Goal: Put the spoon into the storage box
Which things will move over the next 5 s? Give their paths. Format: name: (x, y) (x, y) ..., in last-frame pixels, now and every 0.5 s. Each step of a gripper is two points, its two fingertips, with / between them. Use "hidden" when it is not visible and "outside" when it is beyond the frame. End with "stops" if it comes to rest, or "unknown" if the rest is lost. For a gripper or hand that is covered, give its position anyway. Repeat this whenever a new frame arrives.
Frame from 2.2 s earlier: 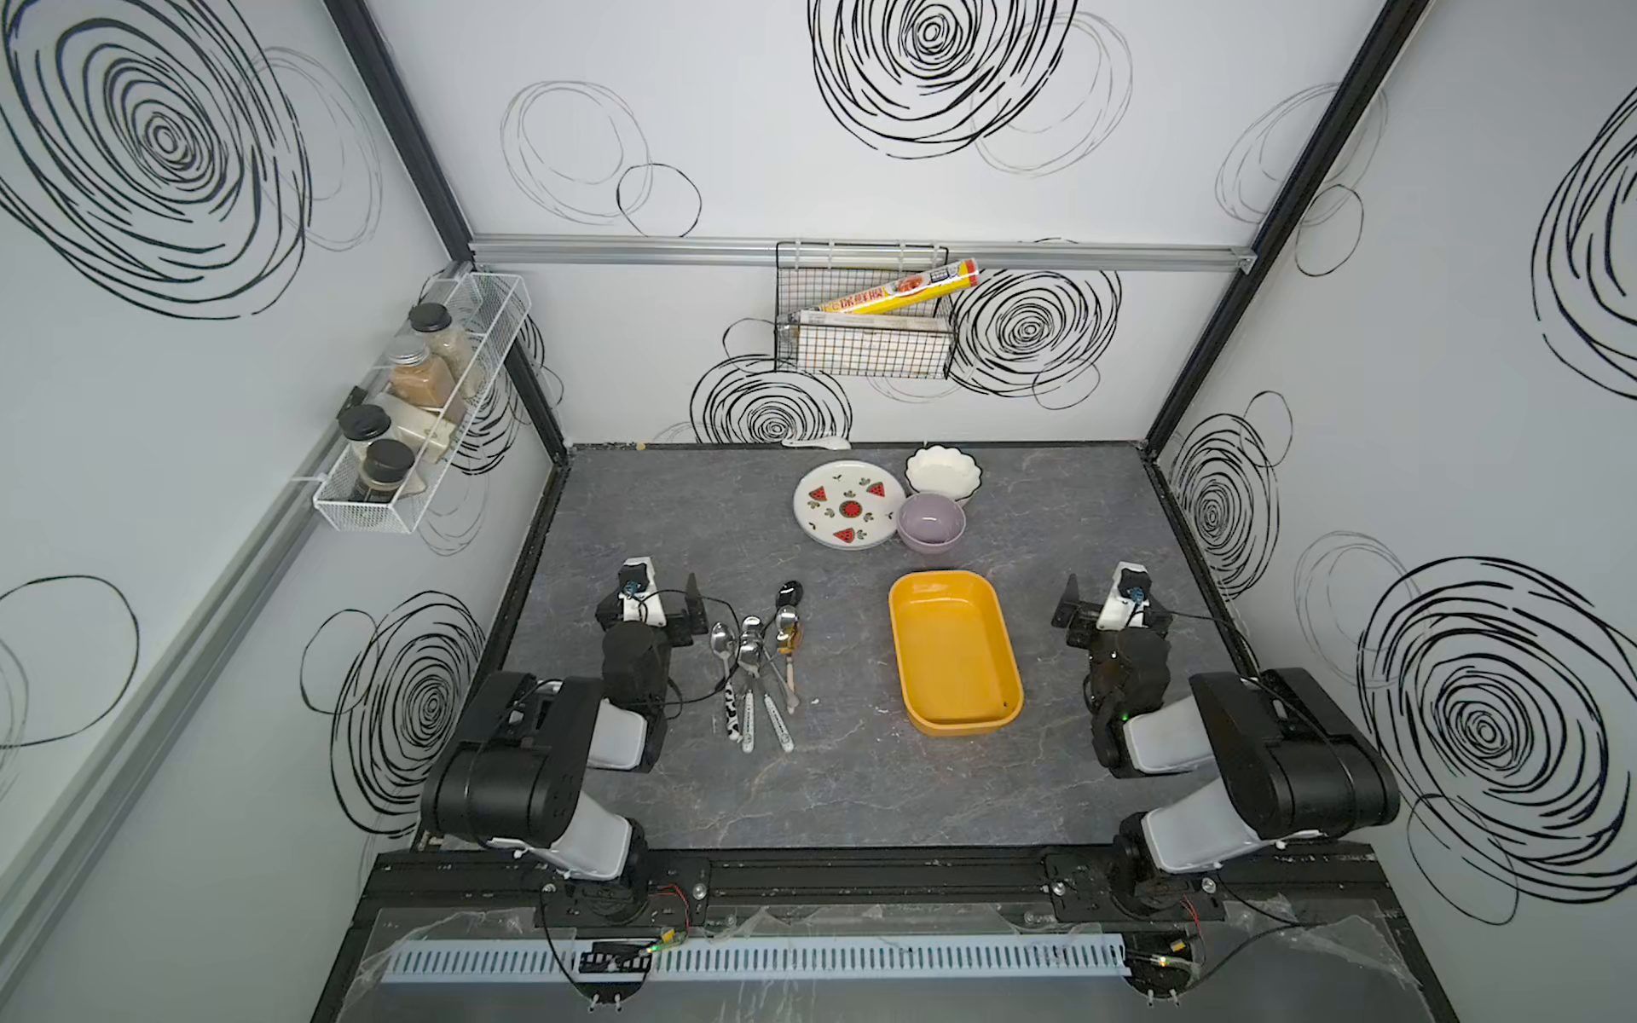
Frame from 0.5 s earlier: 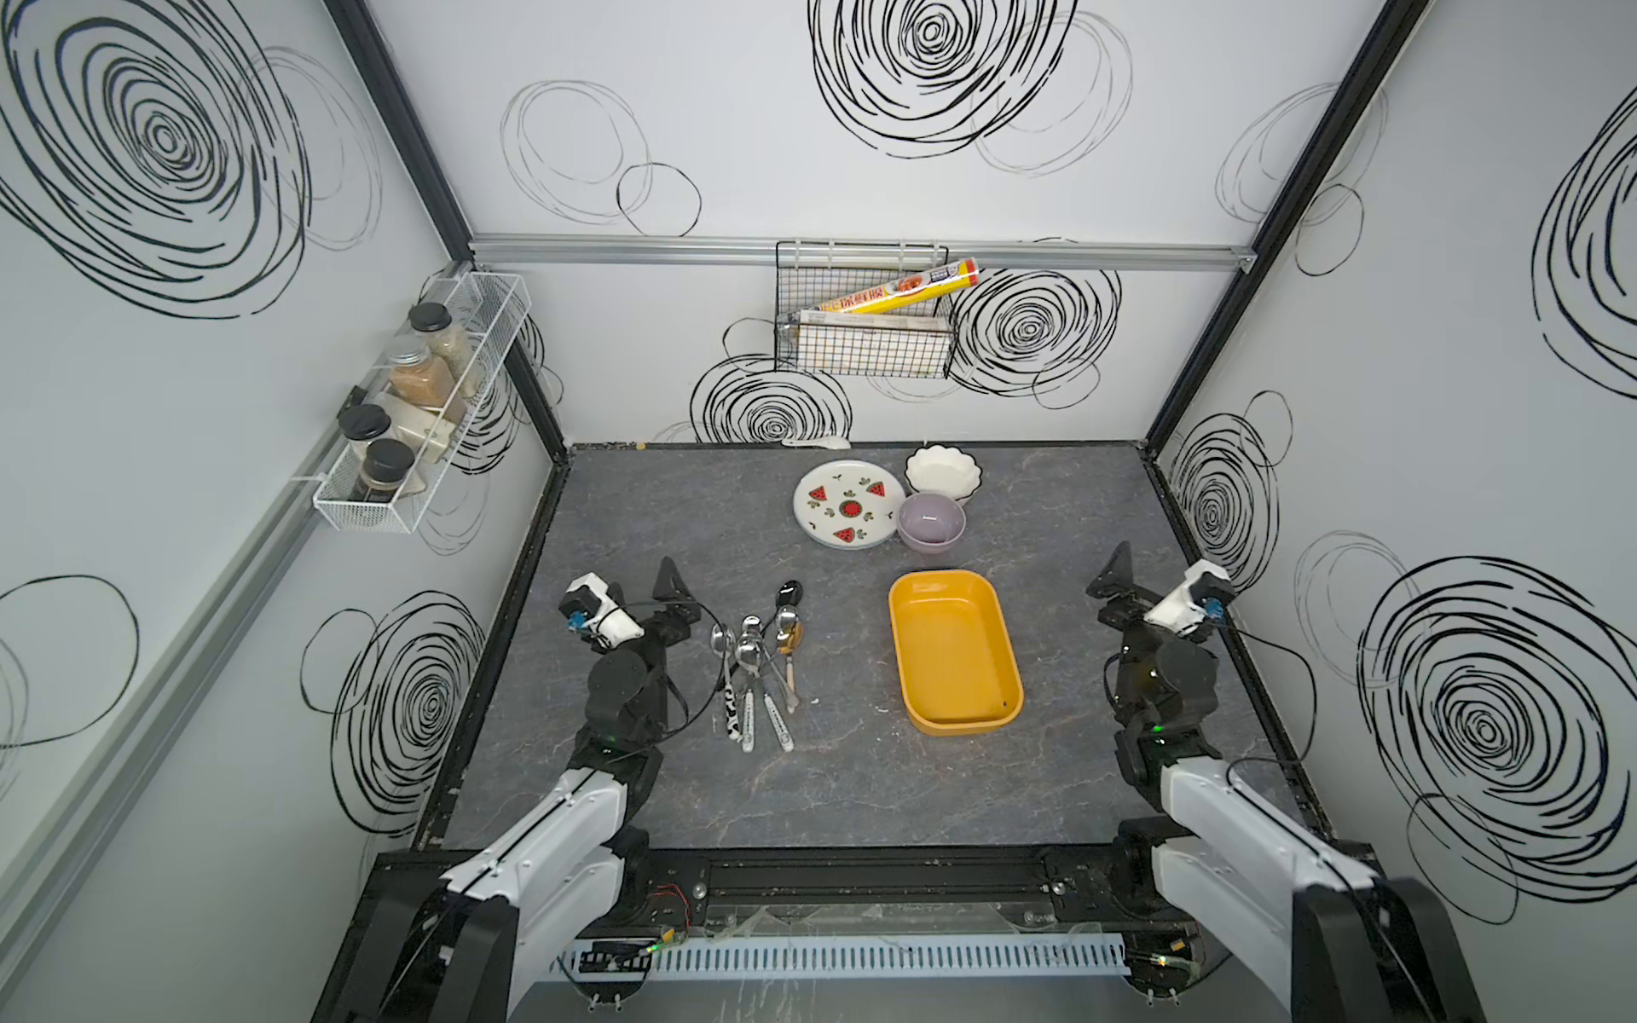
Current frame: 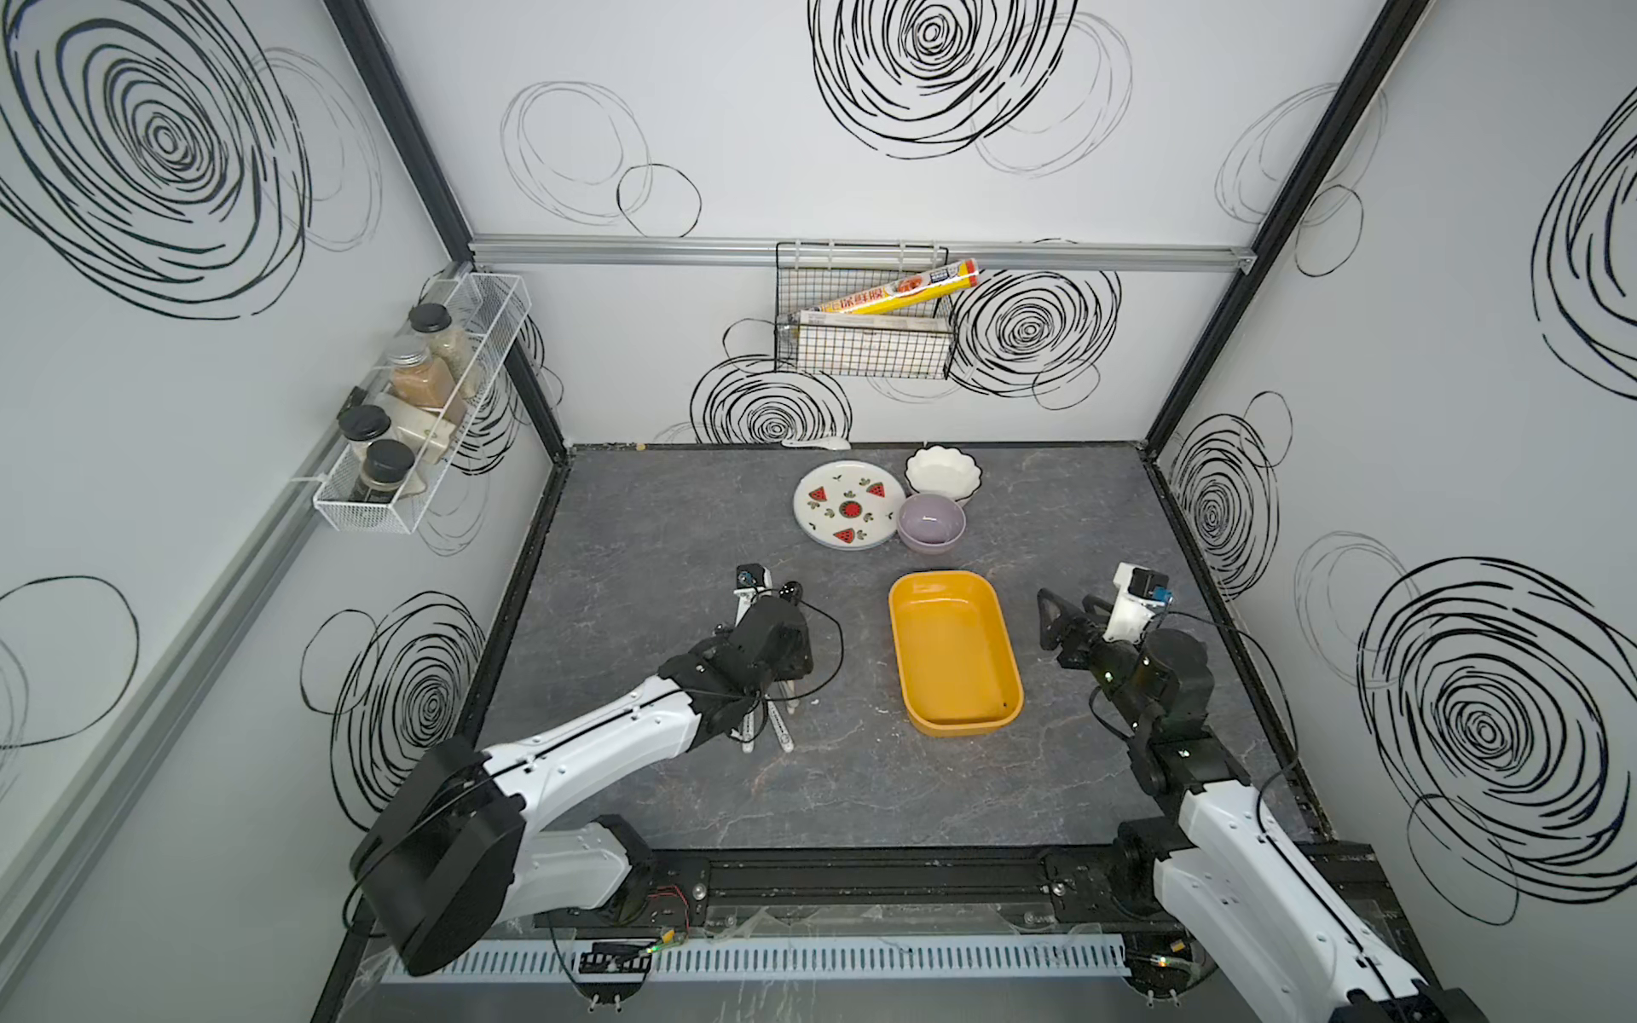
silver spoon: (770, 701) (770, 701) (770, 701) (767, 701) (765, 701) hidden hidden (849, 629) hidden hidden hidden
robot's left gripper: (757, 633)/(803, 629) (756, 689)/(791, 686) (761, 700)/(793, 696) (751, 707)/(783, 703) (748, 711)/(770, 709) (744, 712)/(755, 710) (744, 709)/(755, 707) (785, 675)/(795, 675) (945, 629)/(957, 630) (962, 639)/(973, 640) (956, 652)/(966, 653)
robot's right gripper: (1041, 591)/(1083, 597) (1028, 620)/(1062, 626) stops

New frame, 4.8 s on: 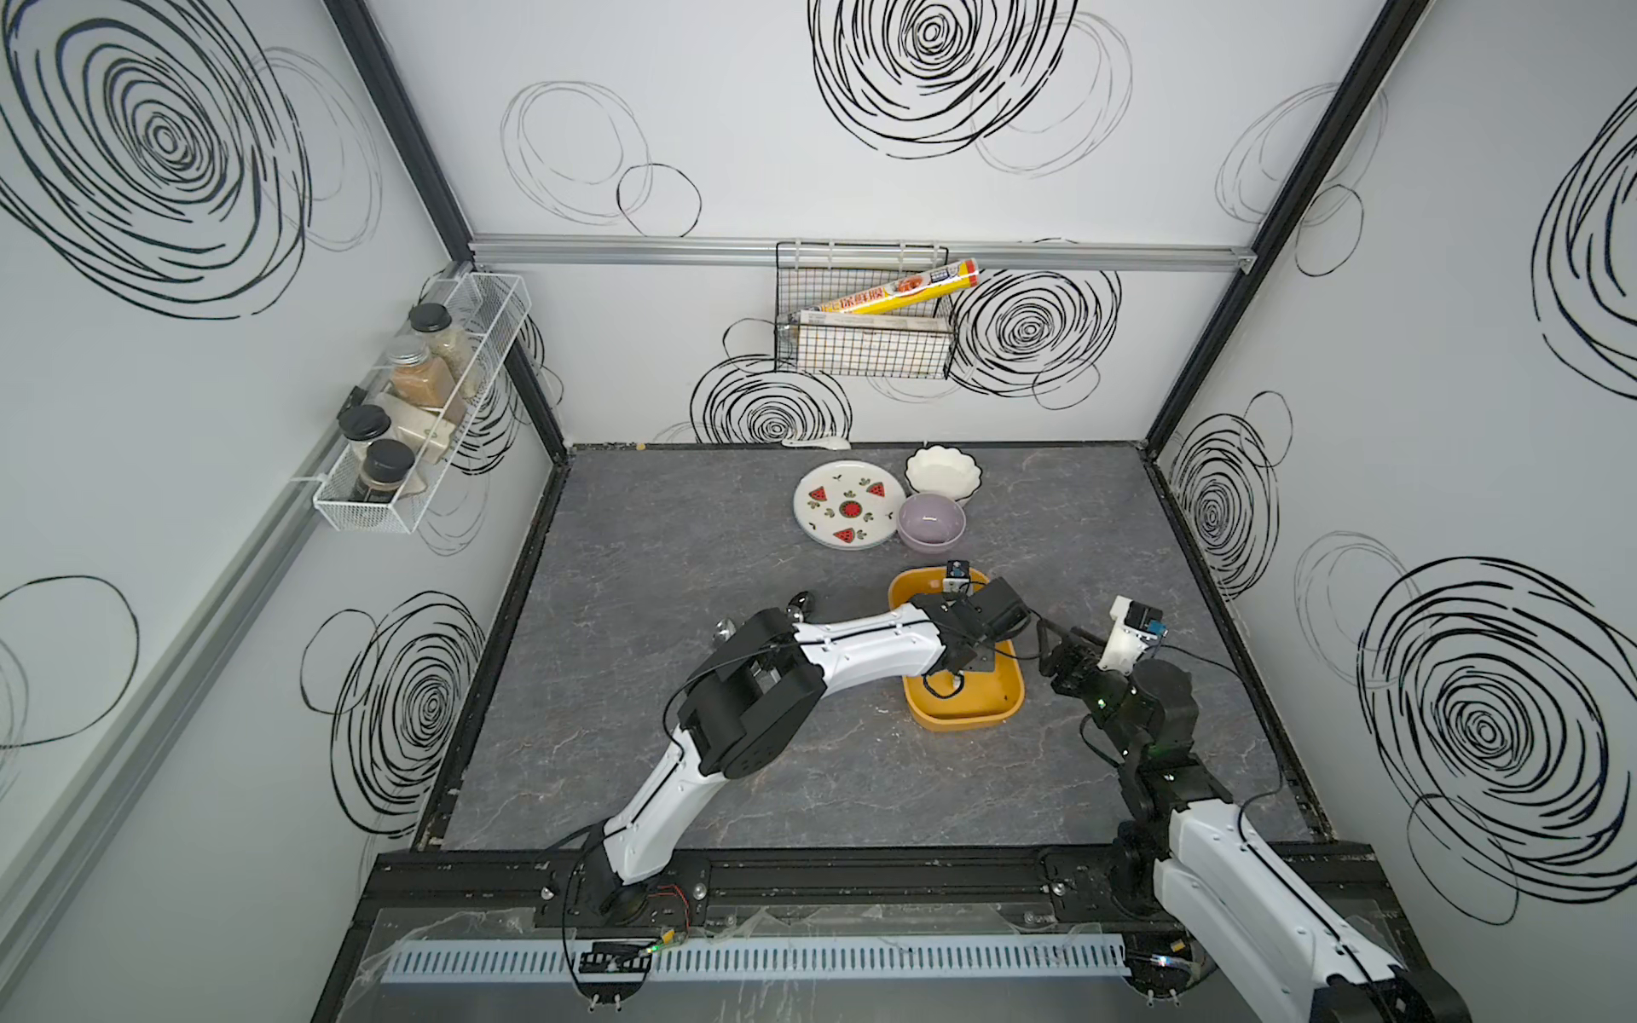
white-handled spoon: hidden hidden hidden (737, 701) (737, 701) (737, 701) hidden hidden hidden (767, 655) (808, 643)
robot's left gripper: (958, 645)/(968, 645) (962, 650)/(974, 651) (956, 640)/(983, 642) (703, 605)/(740, 594) (636, 627)/(681, 609) stops
robot's right gripper: (1037, 622)/(1067, 630) (1037, 623)/(1067, 631) (1042, 621)/(1071, 629) (975, 565)/(998, 565) (754, 659)/(784, 651) (716, 695)/(746, 684) (730, 700)/(753, 691) (768, 696)/(789, 687) (774, 693)/(782, 690) (771, 683)/(777, 681) (790, 639)/(796, 637)

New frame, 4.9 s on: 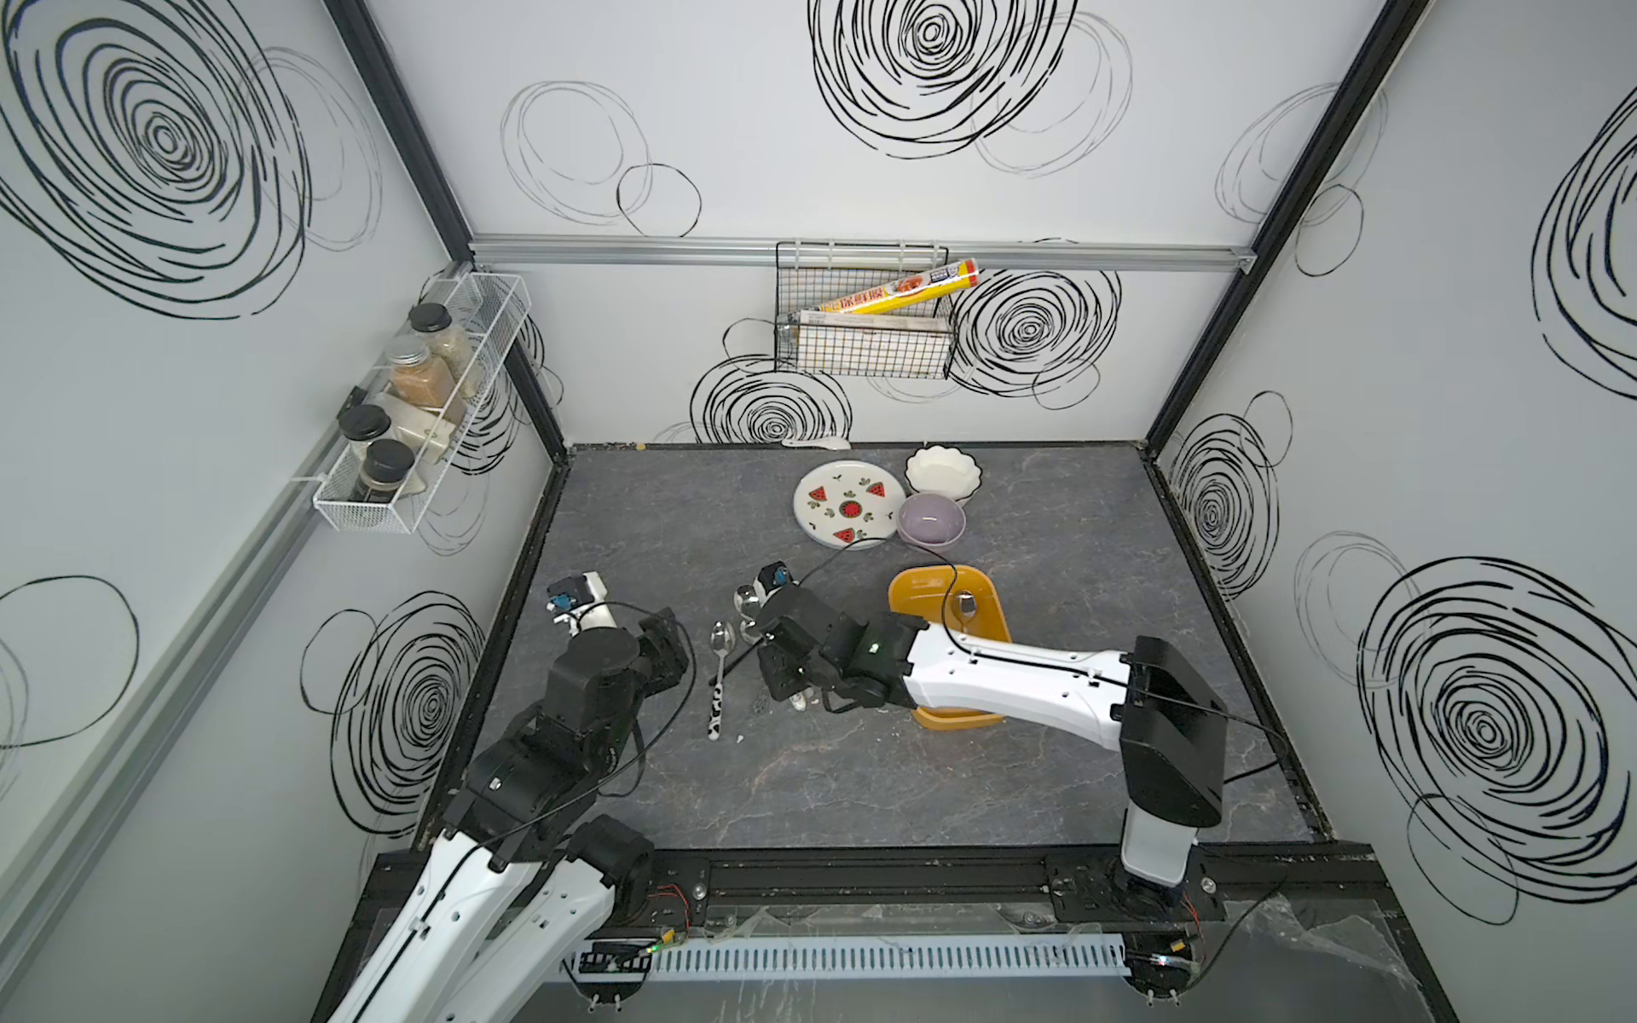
white-handled spoon: (773, 650) (946, 616) (949, 644) stops
robot's left gripper: (627, 631)/(672, 612) (631, 632)/(676, 614) (635, 632)/(679, 615) (648, 631)/(693, 616) (676, 647)/(721, 632) (694, 699)/(731, 684) (706, 696)/(737, 685) (727, 693)/(753, 688) (734, 690)/(743, 688) (725, 693)/(734, 690) (853, 634)/(864, 634)
robot's right gripper: (770, 651)/(776, 648) (936, 615)/(942, 614) (947, 647)/(953, 646) (943, 651)/(949, 650) (933, 632)/(955, 628) (943, 630)/(964, 626) (945, 625)/(967, 620) (947, 620)/(970, 616) (948, 620)/(970, 616) (950, 617)/(973, 614) (997, 605)/(1021, 607)

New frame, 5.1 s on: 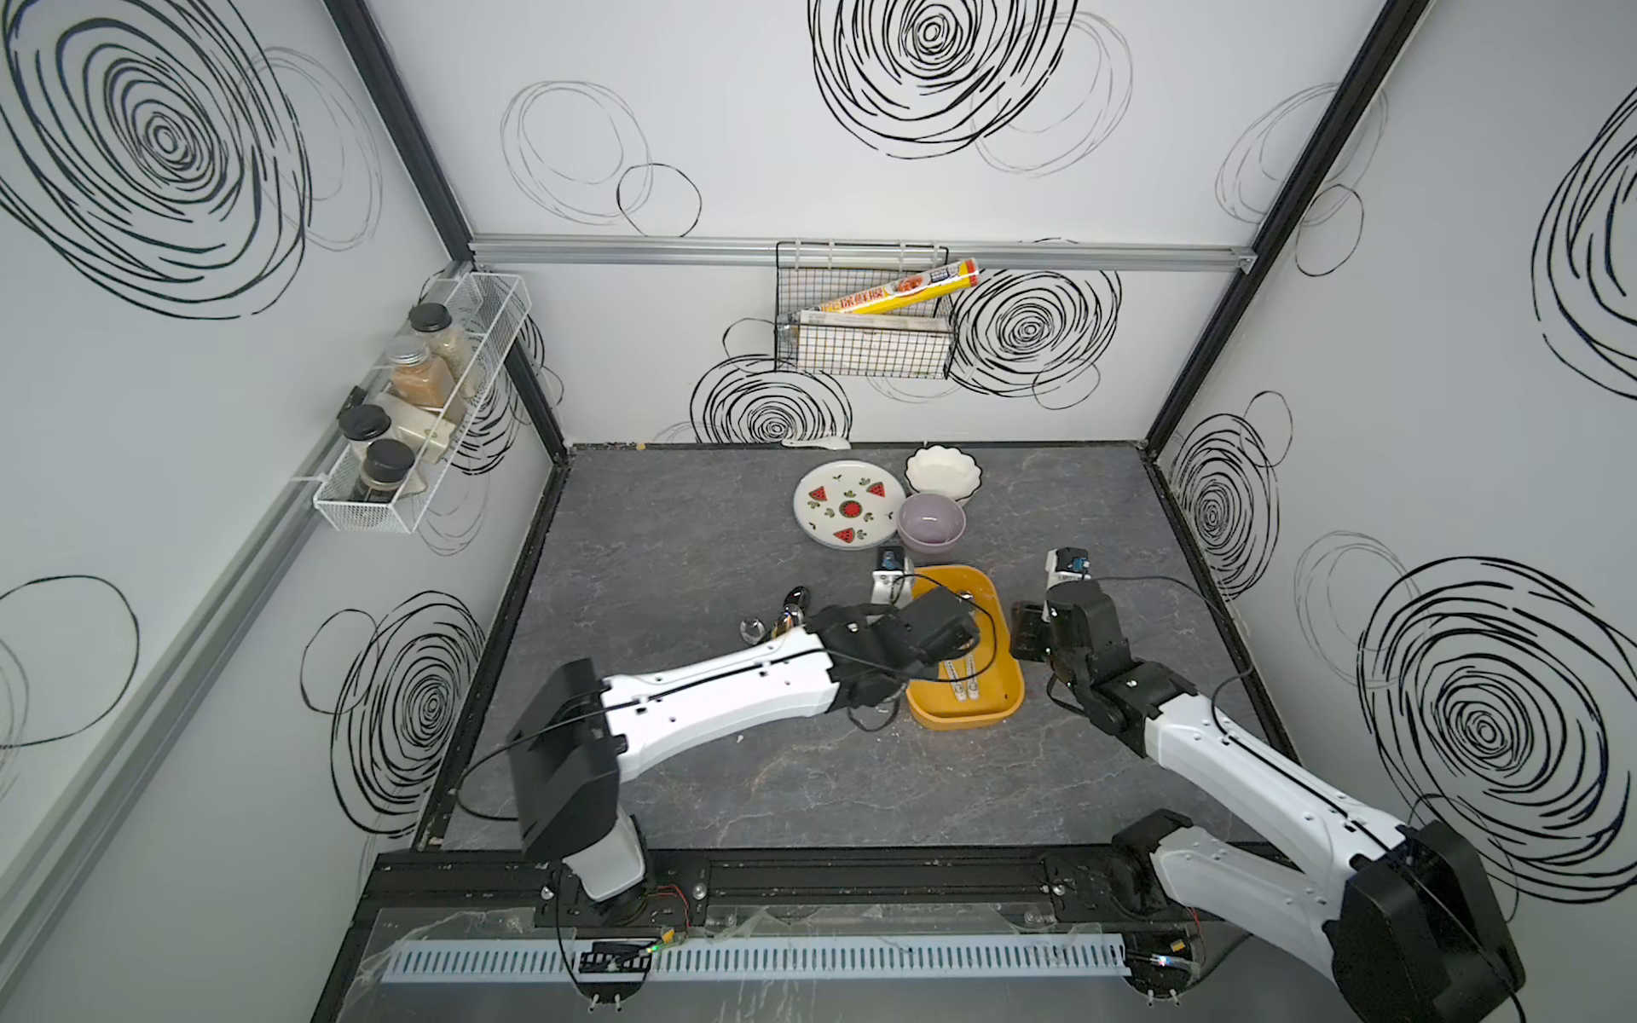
robot's left gripper: (893, 632)/(904, 632) (954, 642)/(963, 643) (916, 646)/(925, 645) (909, 649)/(936, 648) (923, 612)/(956, 611) (681, 610)/(722, 595) (627, 638)/(672, 622) (616, 636)/(665, 618) (620, 638)/(669, 621) (630, 636)/(683, 619) (676, 631)/(714, 608)
robot's right gripper: (1013, 607)/(1037, 610) (1032, 618)/(1056, 623) (1031, 616)/(1055, 621) (1028, 616)/(1052, 621) (1024, 615)/(1047, 620) (920, 610)/(935, 607) (777, 661)/(792, 654) (752, 670)/(775, 663) (758, 663)/(785, 656) (772, 655)/(796, 645) (879, 641)/(904, 634)

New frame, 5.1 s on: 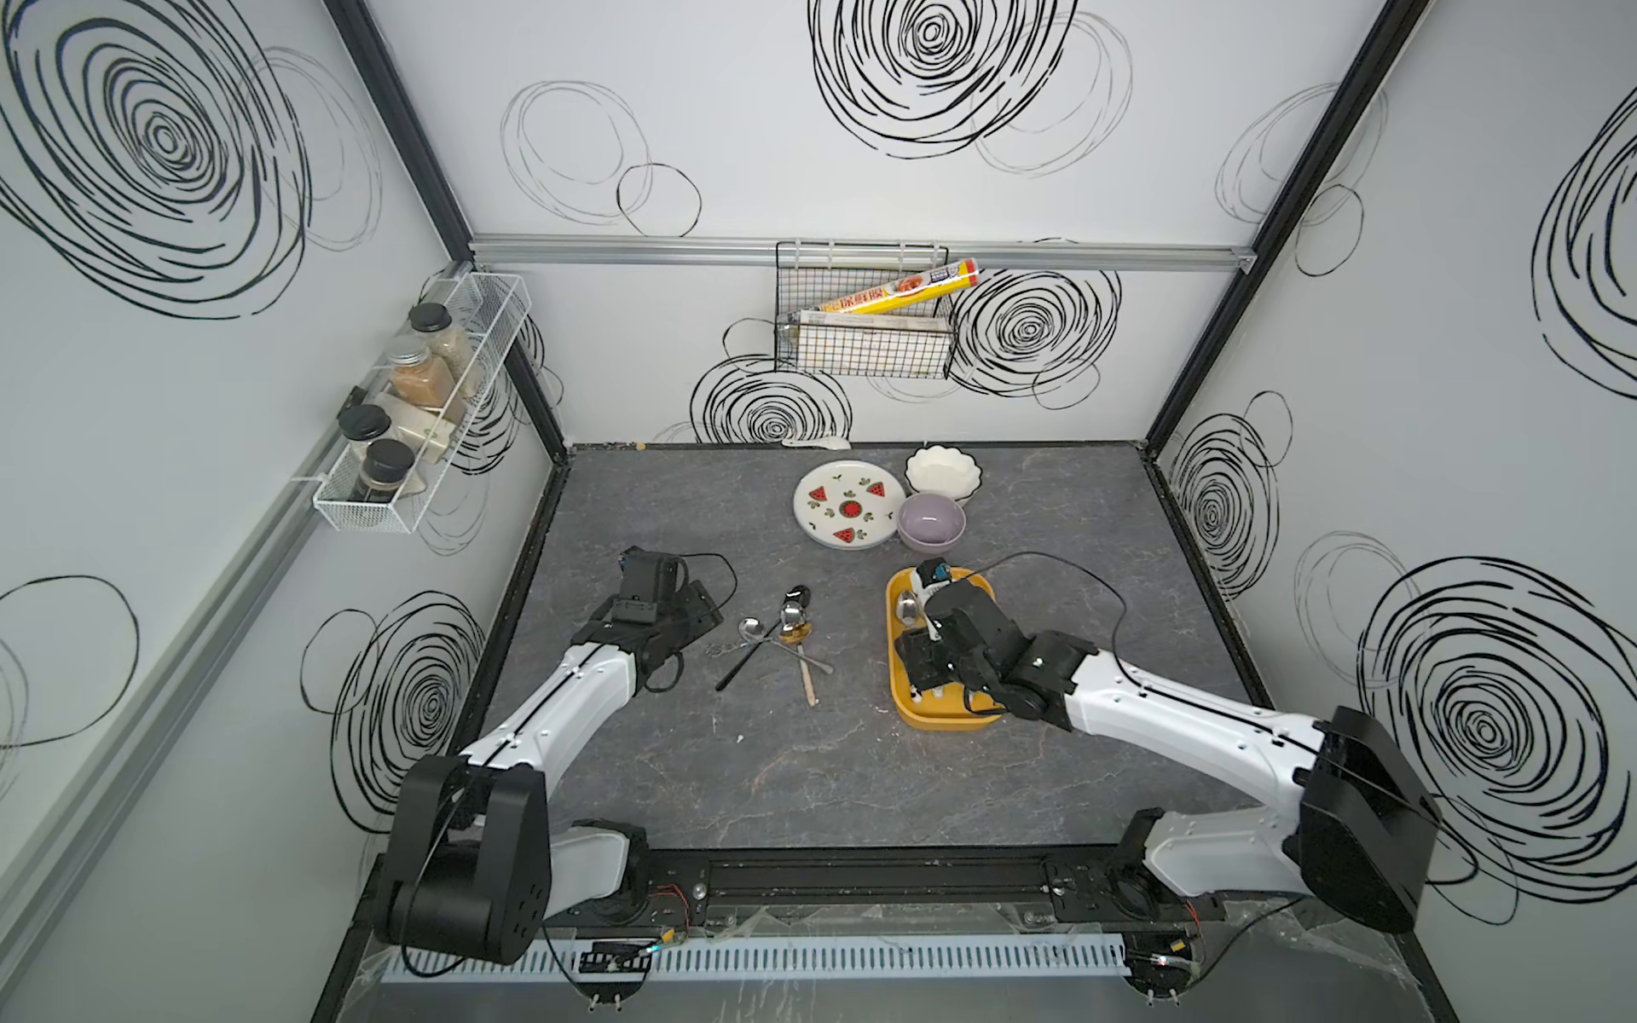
robot's left gripper: (678, 628)/(715, 604) (714, 648)/(751, 629) (746, 680)/(786, 668) (772, 659)/(811, 650) (655, 610)/(702, 592) (647, 627)/(695, 610) stops
robot's right gripper: (896, 645)/(923, 637) (919, 642)/(947, 635) (917, 648)/(945, 641) (890, 658)/(915, 652) (778, 651)/(803, 646) (761, 651)/(786, 648) (762, 652)/(783, 648) (774, 645)/(789, 642) (792, 643)/(802, 641) stops

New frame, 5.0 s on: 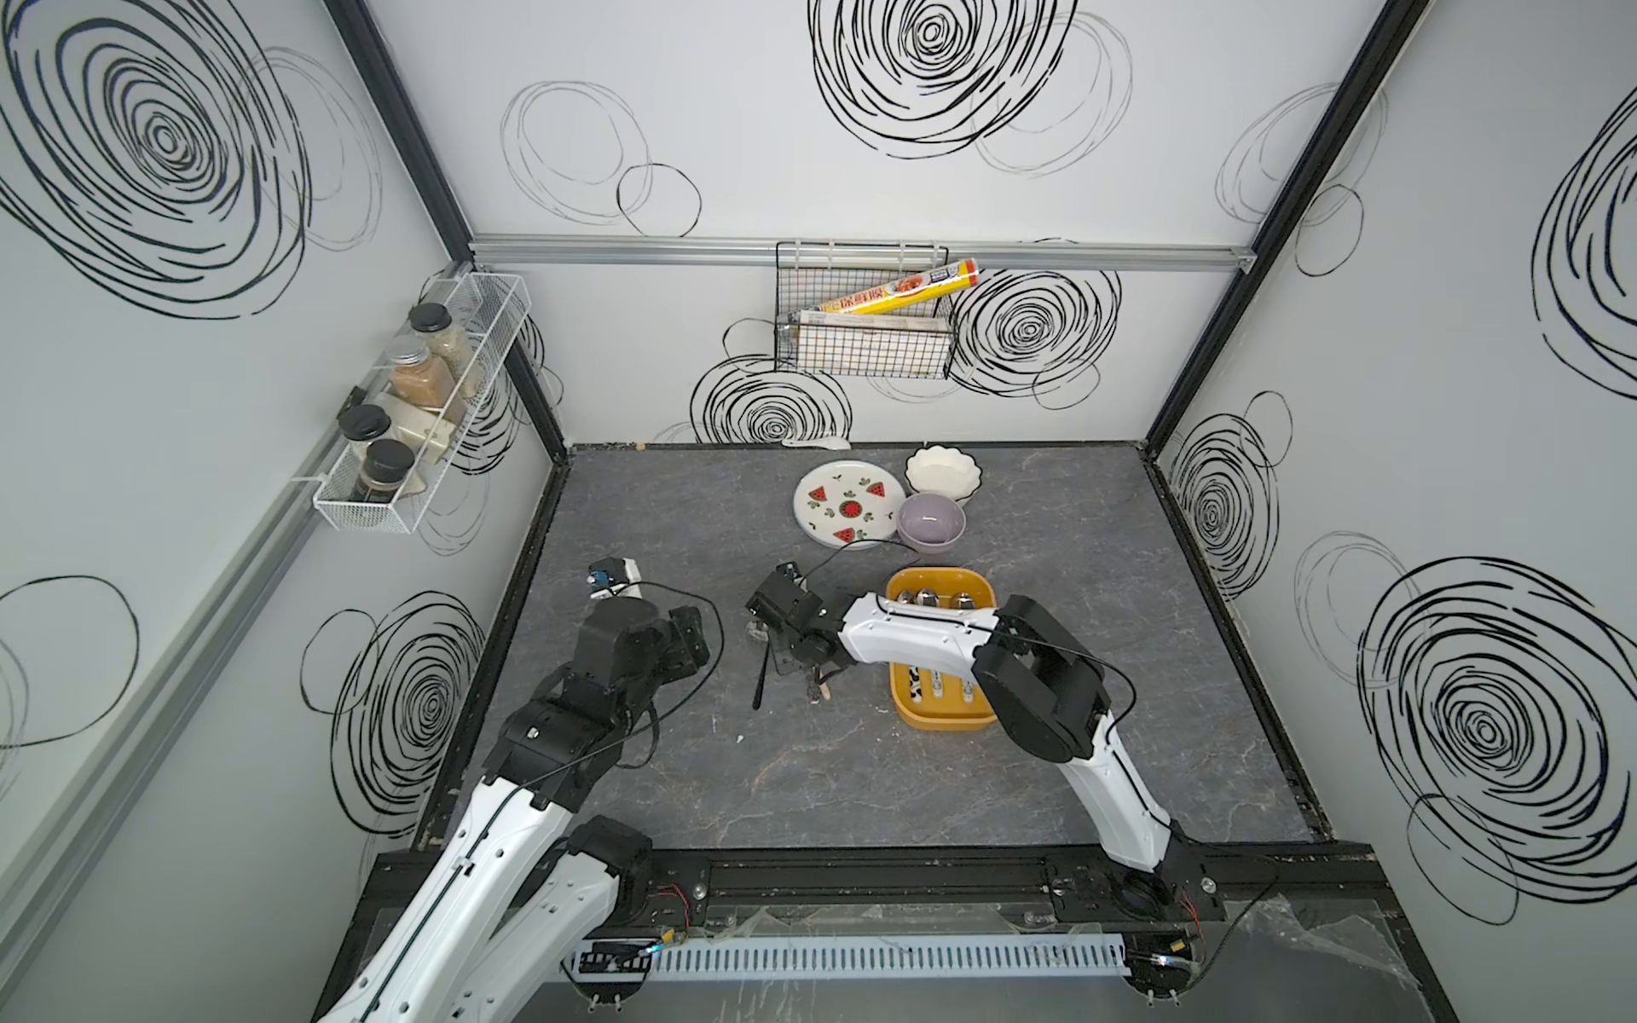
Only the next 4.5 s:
gold spoon with grey handle: (801, 652) (834, 644) (917, 641) (964, 641) stops
robot's left gripper: (650, 629)/(698, 613) (650, 629)/(699, 613) (651, 628)/(700, 613) (651, 629)/(700, 614) (652, 629)/(701, 614) (673, 634)/(721, 621) (776, 649)/(819, 645) (764, 619)/(803, 611) (753, 653)/(790, 646) (775, 648)/(805, 645)
robot's right gripper: (797, 646)/(799, 645) (794, 634)/(796, 633) (902, 595)/(904, 595) (960, 635)/(962, 635) (950, 638)/(951, 638) (938, 618)/(957, 617) (954, 633)/(978, 630) (947, 632)/(970, 629) stops

